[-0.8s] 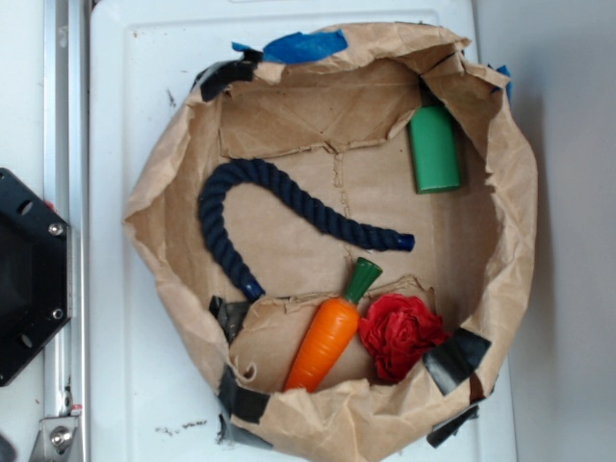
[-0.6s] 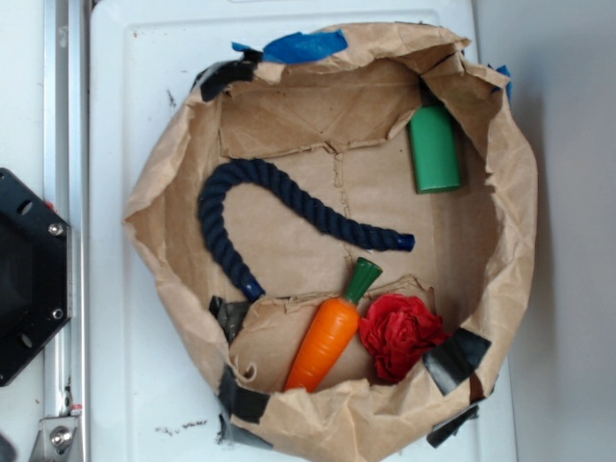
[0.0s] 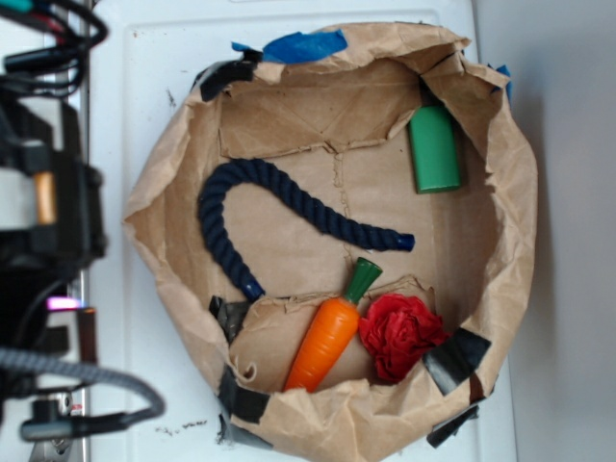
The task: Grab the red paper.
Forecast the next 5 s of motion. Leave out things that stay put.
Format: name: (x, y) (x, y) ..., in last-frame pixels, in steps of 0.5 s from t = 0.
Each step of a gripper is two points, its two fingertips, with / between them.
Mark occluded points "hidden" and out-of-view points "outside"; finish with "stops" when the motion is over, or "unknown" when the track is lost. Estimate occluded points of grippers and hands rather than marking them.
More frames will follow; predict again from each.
robot's right gripper: (73, 183)/(80, 335) (201, 217)/(180, 351) (244, 216)/(207, 343) (283, 209)/(252, 326) (308, 199)/(285, 305) (332, 172)/(317, 270) (382, 235)/(354, 326) (391, 253)/(351, 347) (386, 259)/(344, 350) (383, 276)/(330, 363) (381, 239)/(336, 325)

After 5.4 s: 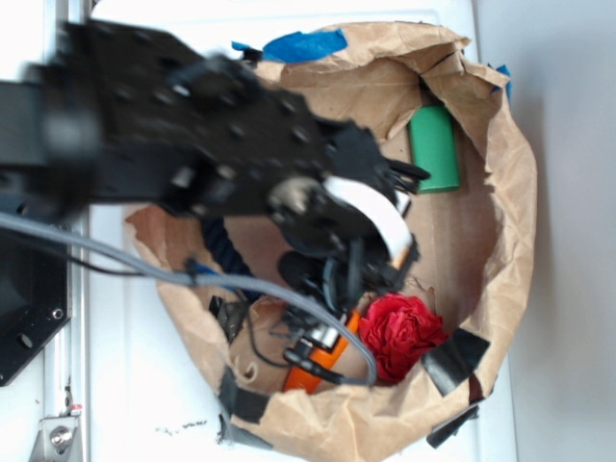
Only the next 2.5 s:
crumpled red paper: (401, 336) (407, 339) (408, 344) (408, 346) (372, 292) (337, 237)
orange toy carrot: (330, 331) (330, 331) (332, 332) (333, 333) (340, 336) (346, 339)
robot's right gripper: (385, 245)/(341, 326) (415, 275)/(373, 350) (425, 320)/(379, 390) (425, 327)/(385, 385) (396, 294)/(368, 352) (316, 200)/(317, 271)

